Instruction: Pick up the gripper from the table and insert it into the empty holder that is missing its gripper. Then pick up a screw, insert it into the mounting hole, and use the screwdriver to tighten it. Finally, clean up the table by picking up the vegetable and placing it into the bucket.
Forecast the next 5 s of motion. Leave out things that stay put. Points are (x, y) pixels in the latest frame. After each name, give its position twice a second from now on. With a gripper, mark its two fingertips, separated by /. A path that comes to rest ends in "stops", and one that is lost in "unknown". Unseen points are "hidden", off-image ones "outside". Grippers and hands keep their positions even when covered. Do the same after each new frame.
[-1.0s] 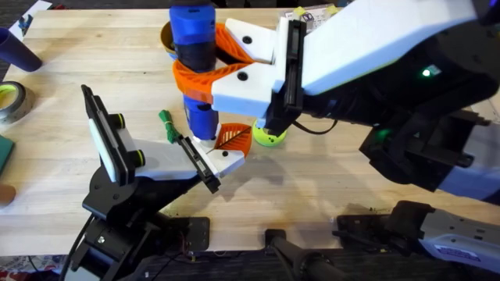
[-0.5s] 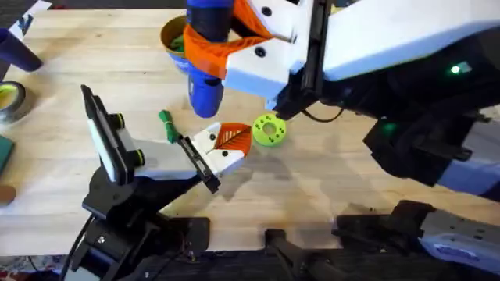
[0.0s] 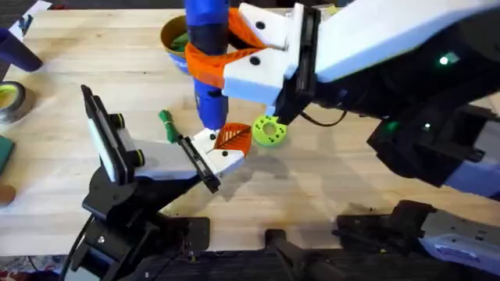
blue electric screwdriver: (209, 58) (202, 50) (201, 58) (200, 62) (200, 62) (199, 63) (196, 65) (195, 65) (205, 52) (259, 46) (305, 85)
robot's right gripper: (188, 38)/(189, 37) (177, 23)/(177, 21) (175, 31)/(175, 29) (177, 39)/(178, 38) (177, 39)/(178, 38) (177, 40)/(177, 39) (174, 44)/(175, 43) (172, 45)/(172, 44) (175, 13)/(176, 11) (249, 13)/(250, 13) (290, 81)/(290, 80)

